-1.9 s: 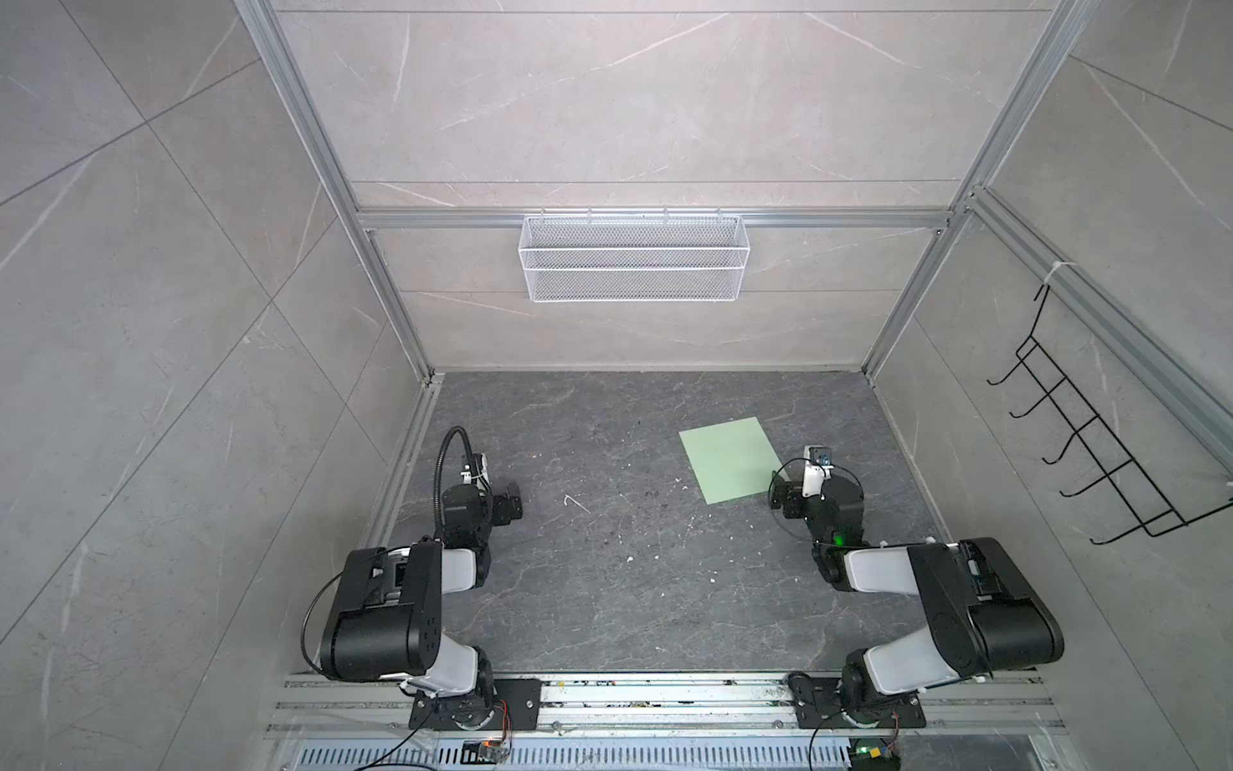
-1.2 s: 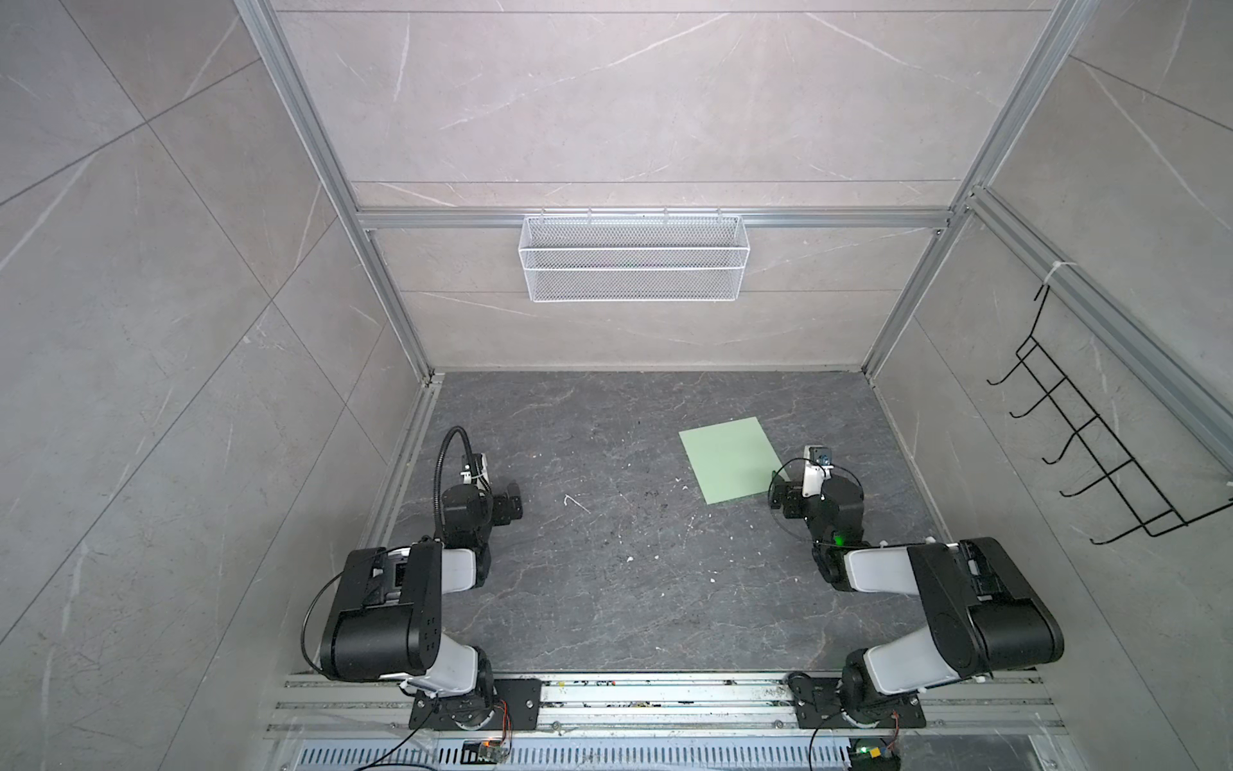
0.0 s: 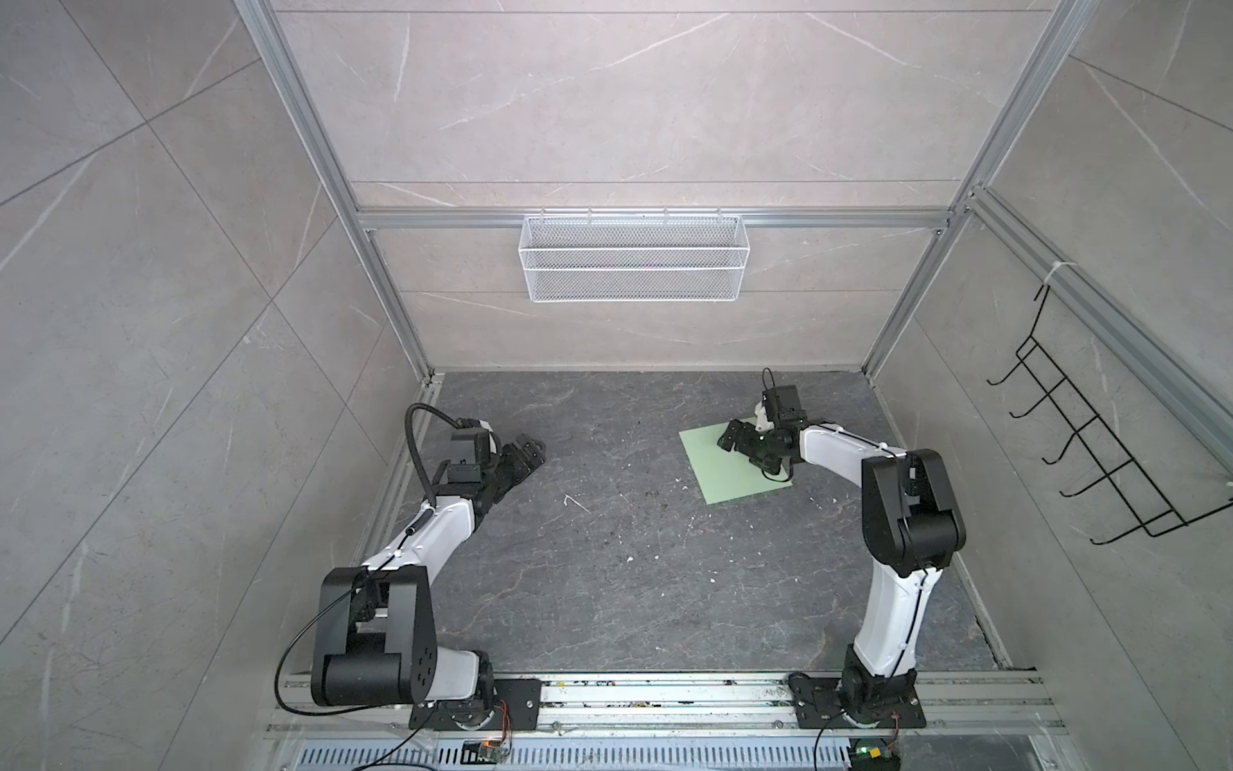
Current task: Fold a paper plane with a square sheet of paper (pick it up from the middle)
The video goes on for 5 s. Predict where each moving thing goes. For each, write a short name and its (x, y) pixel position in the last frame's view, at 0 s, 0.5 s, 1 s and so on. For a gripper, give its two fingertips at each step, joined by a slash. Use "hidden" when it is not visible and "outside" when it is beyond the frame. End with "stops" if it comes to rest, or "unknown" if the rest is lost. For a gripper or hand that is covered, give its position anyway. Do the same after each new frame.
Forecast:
light green paper sheet: (732, 459) (696, 497) (674, 520) (674, 520) (671, 517) (669, 514) (667, 511) (670, 480) (674, 480) (676, 486) (664, 491)
robot's left gripper: (513, 473)/(543, 446) (529, 475)/(559, 448) (596, 501)/(630, 482) (651, 504)/(683, 499) (649, 512)/(682, 506) (649, 511)/(678, 499) (662, 504)/(676, 496) (660, 479)/(667, 470) (664, 480)/(670, 472) (660, 490)/(666, 482) (620, 511)/(636, 490)
robot's right gripper: (719, 443)/(751, 459) (683, 477)/(716, 491) (669, 496)/(700, 513) (699, 513)/(717, 525) (697, 512)/(714, 523) (682, 504)/(697, 514) (674, 500)/(686, 510) (692, 478)/(705, 492) (686, 476)/(692, 485) (688, 478)/(689, 480) (654, 489)/(655, 489)

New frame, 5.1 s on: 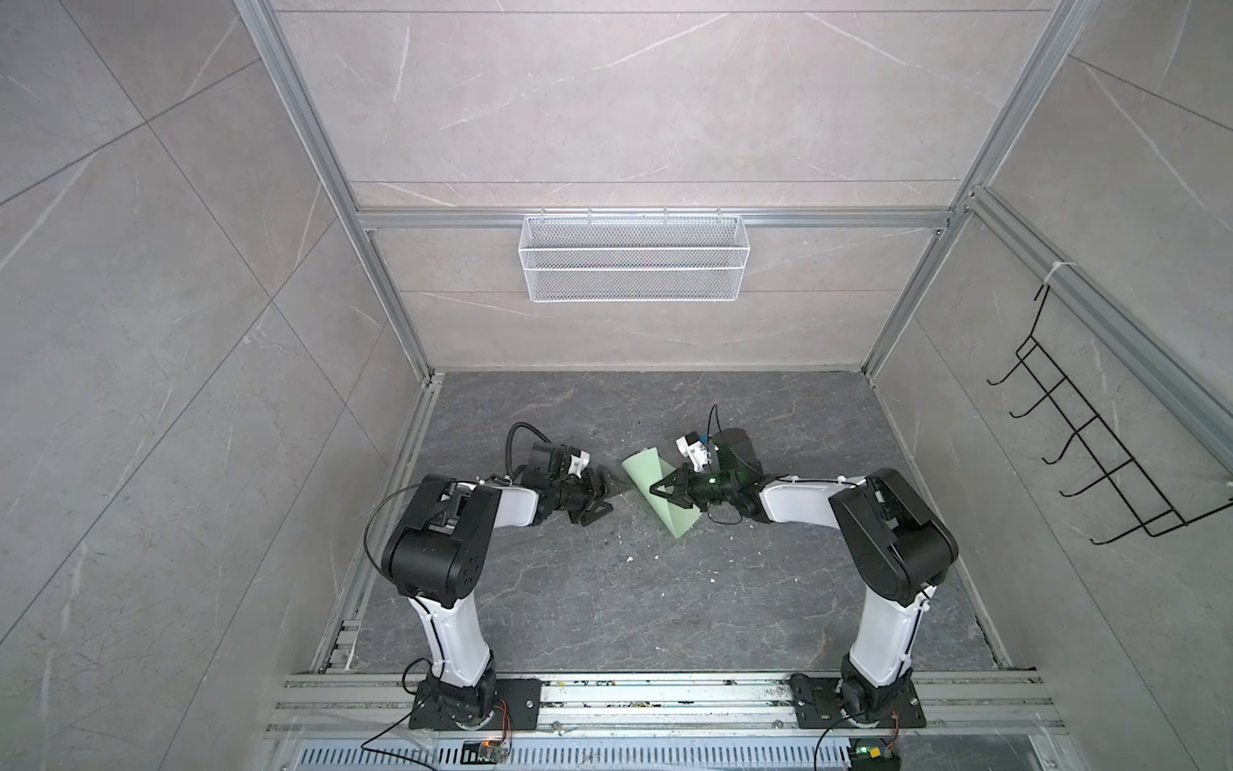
light green paper sheet: (661, 492) (626, 490) (625, 493) stops
robot's left gripper: (615, 507)/(631, 487) (586, 502)/(603, 481) (590, 499)/(610, 479) (603, 504)/(625, 492) (596, 510)/(616, 501) (602, 508)/(626, 502) stops
robot's right gripper: (650, 490)/(651, 490) (621, 470)/(622, 471) (628, 482)/(628, 483) (630, 491)/(632, 495) (635, 491)/(643, 500) (658, 481)/(675, 492) (666, 489)/(690, 503) (670, 489)/(696, 503) (670, 487)/(695, 502) (664, 489)/(692, 504) (648, 495)/(671, 508)

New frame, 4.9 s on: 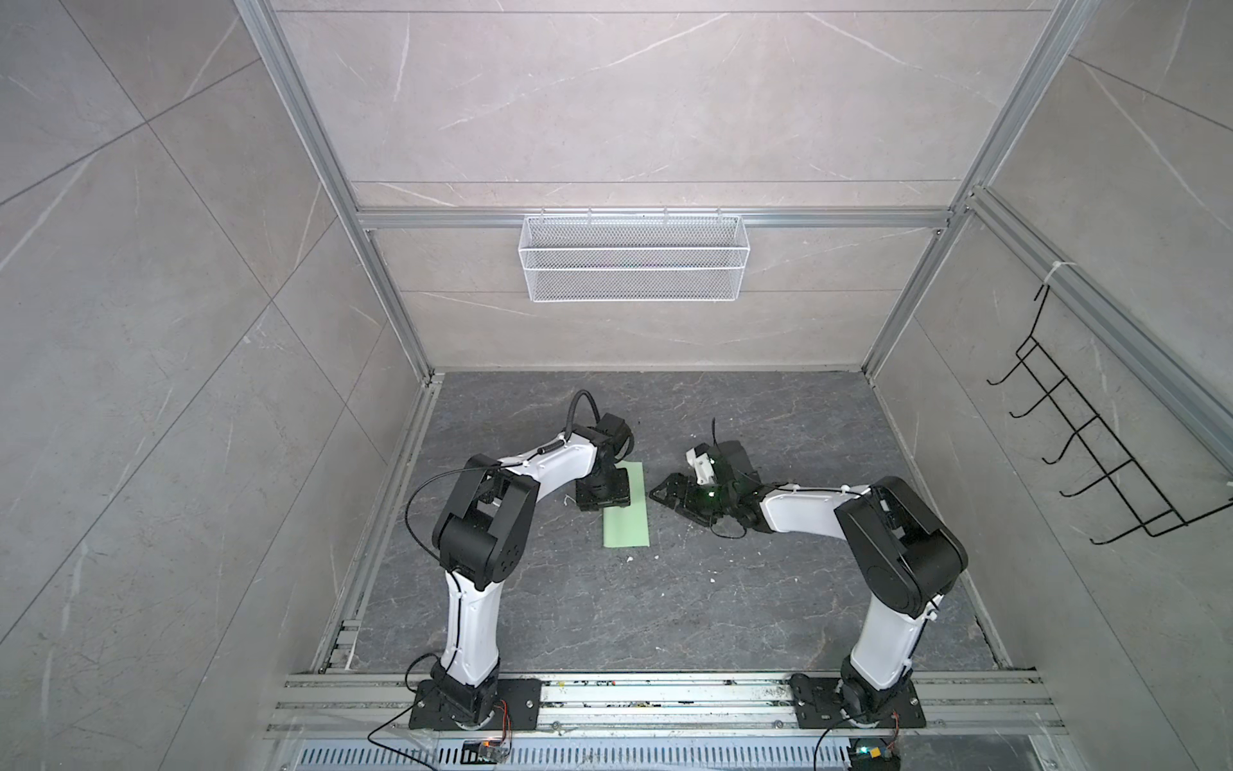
robot's left gripper: (598, 512)/(622, 508) (598, 513)/(623, 510) (598, 514)/(622, 511) (598, 512)/(624, 509) (588, 493)/(613, 485) (621, 494)/(628, 491) (616, 507)/(622, 505) stops
robot's right gripper: (650, 495)/(675, 508) (641, 498)/(652, 505) (632, 501)/(638, 504) (633, 506)/(639, 509) (635, 506)/(640, 509) (634, 507)/(640, 509) (634, 507)/(640, 509) (634, 506)/(640, 509) (644, 480)/(651, 483) (631, 501)/(636, 503) (631, 503)/(637, 505)

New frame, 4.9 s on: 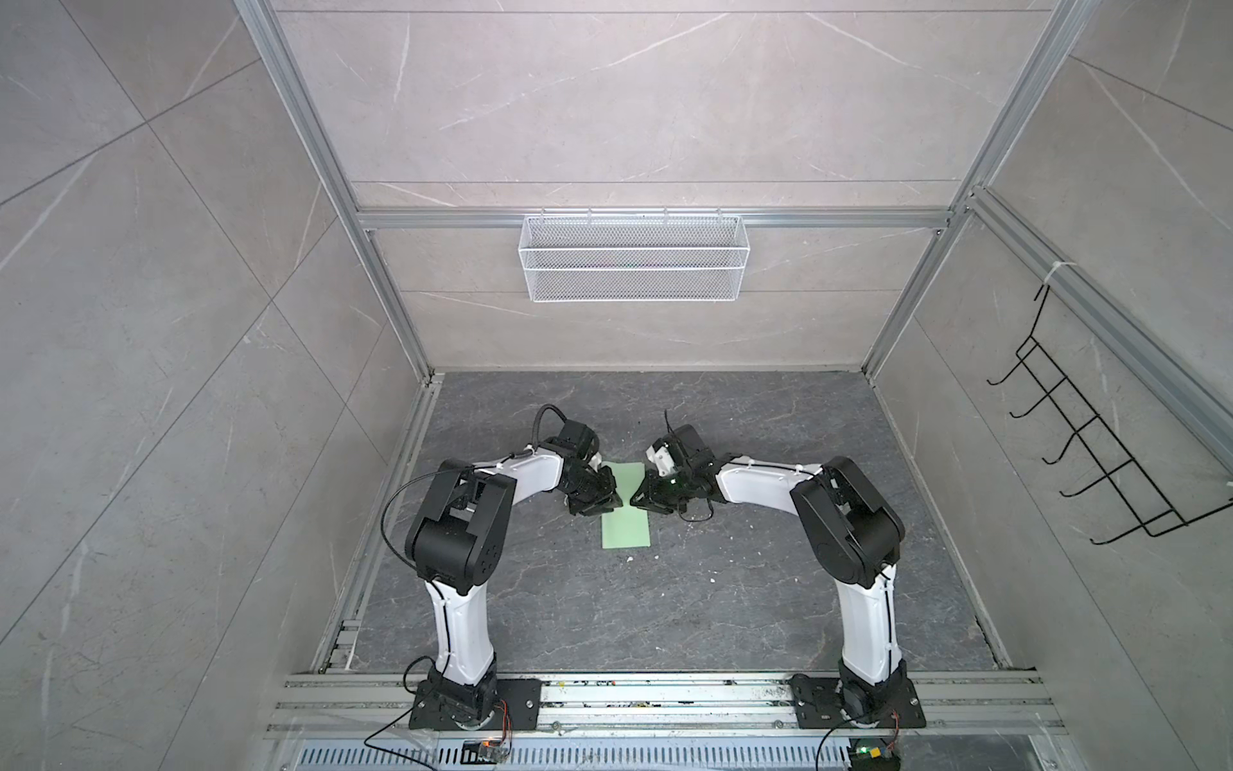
robot's left gripper: (614, 509)/(622, 505) (616, 509)/(625, 504) (622, 503)/(628, 500) (611, 500)/(615, 498) (610, 501)/(614, 499) (610, 500)/(615, 498) (613, 501)/(622, 497) (618, 503)/(626, 500) (617, 503)/(626, 499) (617, 503)/(626, 499) (598, 490)/(616, 482)
robot's right gripper: (631, 502)/(637, 505) (631, 505)/(637, 506) (634, 505)/(637, 507) (634, 505)/(637, 507) (651, 492)/(655, 494) (634, 483)/(637, 485) (633, 489)/(637, 490) (645, 482)/(653, 486) (645, 487)/(654, 491) (639, 497)/(641, 498) (634, 492)/(635, 492)

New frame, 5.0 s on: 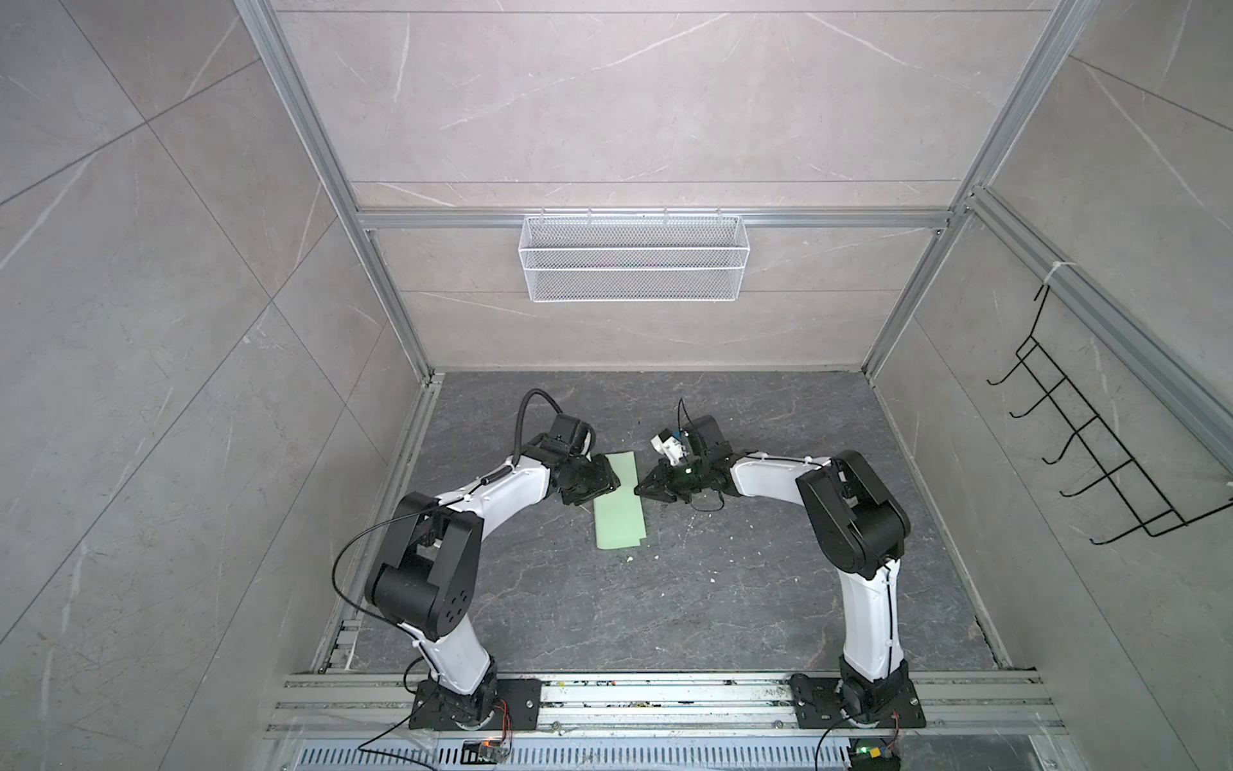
robot's left gripper: (601, 491)/(619, 483) (584, 505)/(606, 494) (588, 505)/(602, 498) (591, 506)/(599, 502) (588, 506)/(594, 503) (589, 504)/(593, 502) (588, 503)/(595, 499) (587, 502)/(592, 500) (576, 500)/(592, 491) (581, 490)/(590, 486) (579, 490)/(586, 487)

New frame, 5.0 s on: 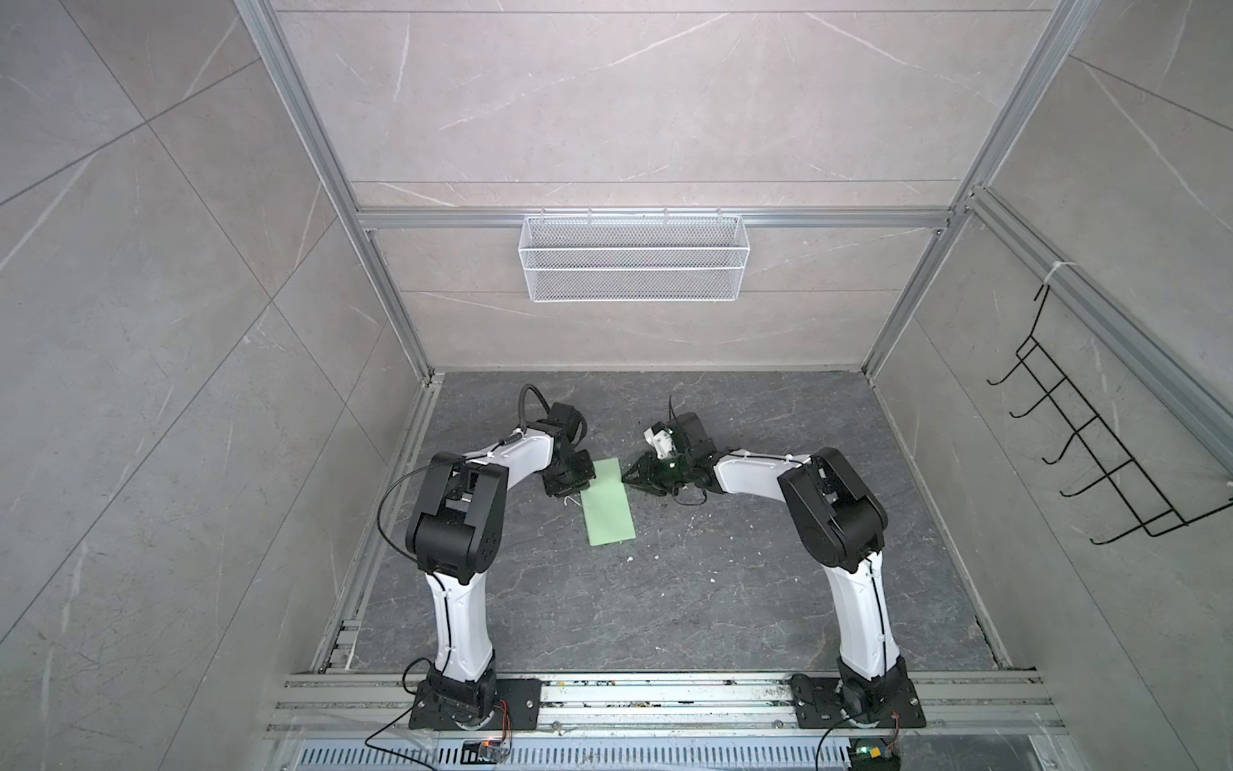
robot's left gripper: (579, 490)/(586, 487) (578, 490)/(585, 487) (577, 490)/(585, 487) (577, 490)/(584, 487) (578, 490)/(585, 487) (577, 473)/(594, 468) (599, 494)/(606, 491) stops
robot's right gripper: (622, 479)/(629, 483) (625, 476)/(630, 478) (614, 485)/(618, 486) (613, 492)/(617, 494) (614, 496)/(618, 498) (618, 498)/(620, 499) (619, 498)/(621, 499) (619, 498)/(621, 499) (617, 494)/(622, 496) (619, 497)/(623, 499) (624, 504)/(628, 505)

